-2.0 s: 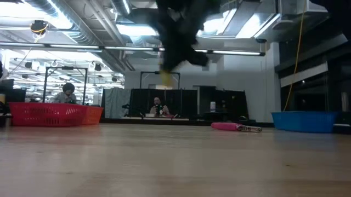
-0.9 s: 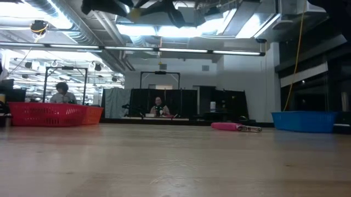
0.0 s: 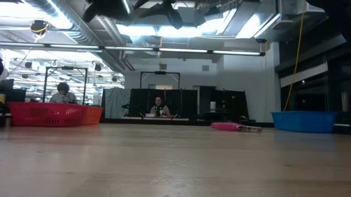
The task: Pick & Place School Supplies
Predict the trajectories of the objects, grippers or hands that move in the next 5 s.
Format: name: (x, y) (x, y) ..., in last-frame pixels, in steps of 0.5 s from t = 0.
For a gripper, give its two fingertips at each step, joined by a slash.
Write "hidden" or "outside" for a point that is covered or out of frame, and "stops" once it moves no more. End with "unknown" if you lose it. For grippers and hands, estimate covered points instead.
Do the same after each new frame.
small yellow eraser: (127, 15) (100, 51) (80, 85) hidden hidden hidden hidden hidden hidden hidden hidden
pink-handled hole punch: hidden hidden hidden hidden hidden hidden hidden hidden hidden (125, 39) (163, 9)
robot's left gripper: (130, 25)/(132, 24) (90, 61)/(91, 61) (76, 92)/(77, 92) (79, 104)/(82, 104) (92, 93)/(103, 86) (51, 35)/(47, 17) outside outside (21, 112)/(17, 114) (153, 14)/(153, 12) (169, 12)/(169, 9)
robot's right gripper: (135, 8)/(139, 16) (147, 24)/(159, 37) (156, 28)/(166, 40) (160, 31)/(170, 41) (167, 38)/(176, 45) (175, 38)/(180, 46) (176, 38)/(181, 45) (175, 38)/(182, 46) (170, 35)/(179, 43) outside outside

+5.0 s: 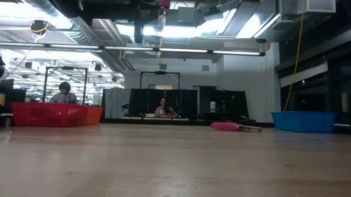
pink-handled hole punch: (163, 9) (168, 8) (181, 21) (194, 34) (229, 71) (274, 82) (293, 94) (285, 112) (283, 116) stops
blue plastic basket: (304, 121) (304, 121) (304, 121) (304, 121) (304, 121) (304, 121) (304, 121) (298, 121) stops
robot's left gripper: (169, 12)/(169, 9) (174, 9)/(174, 6) (173, 11)/(173, 6) (141, 10)/(145, 0) (128, 4)/outside outside outside outside outside outside outside
robot's right gripper: outside outside outside (179, 12)/(179, 13) (219, 68)/(221, 69) (261, 79)/(263, 78) (280, 92)/(282, 91) (273, 95)/(284, 94) (242, 81)/(251, 84) (221, 114)/(230, 117) (217, 122)/(226, 124)

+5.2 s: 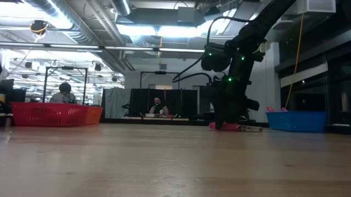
pink-handled hole punch: (234, 127) (224, 114) (269, 93) (287, 91) (286, 101) (282, 106) (276, 108) stops
robot's left gripper: outside outside outside outside outside outside (134, 19)/(135, 7) (127, 60)/(126, 53) (105, 62)/(102, 57) (98, 53)/(94, 48) (98, 54)/(95, 47)
robot's right gripper: (218, 131)/(227, 131) (214, 118)/(216, 118) (259, 85)/(262, 84) (280, 91)/(283, 91) (282, 102)/(284, 102) (259, 100)/(271, 102) (260, 63)/(268, 71) (266, 44)/(271, 55) (270, 27)/(275, 37) (271, 26)/(276, 36) (285, 30)/(288, 41)

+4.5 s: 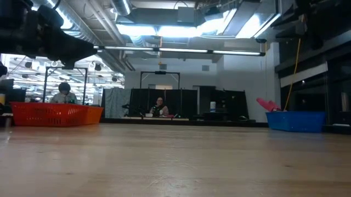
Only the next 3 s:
robot's right gripper: (271, 26)/(276, 36) (285, 30)/(288, 41) (279, 40)/(276, 52) (288, 50)/(278, 59) (292, 46)/(282, 59) stops

